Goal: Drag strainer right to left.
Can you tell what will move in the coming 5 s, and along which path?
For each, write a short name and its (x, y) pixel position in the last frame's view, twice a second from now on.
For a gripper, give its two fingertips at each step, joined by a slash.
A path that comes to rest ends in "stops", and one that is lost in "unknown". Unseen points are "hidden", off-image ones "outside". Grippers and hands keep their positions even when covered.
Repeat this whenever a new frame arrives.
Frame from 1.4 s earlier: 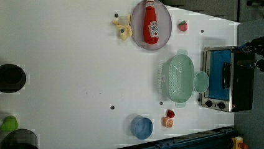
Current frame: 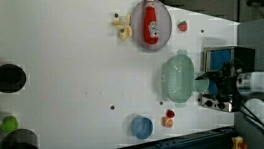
green oval strainer: (178, 79) (178, 79) (178, 79) (174, 77) (166, 76) (154, 78) (146, 77) (136, 75) (119, 73) (101, 75) (97, 77)
black robot gripper: (195, 79)/(203, 95) (180, 71)/(185, 88) (170, 75)/(171, 91) (166, 73)/(166, 89) (158, 73)/(158, 91) (144, 74)/(144, 92) (136, 70)/(133, 89) (125, 67)/(122, 87) (105, 67)/(104, 88) (84, 70)/(83, 92) (92, 76)/(95, 98)

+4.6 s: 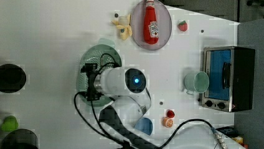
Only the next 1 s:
black robot gripper: (82, 70)/(81, 92) (93, 77)/(97, 98) (138, 67)/(148, 90)

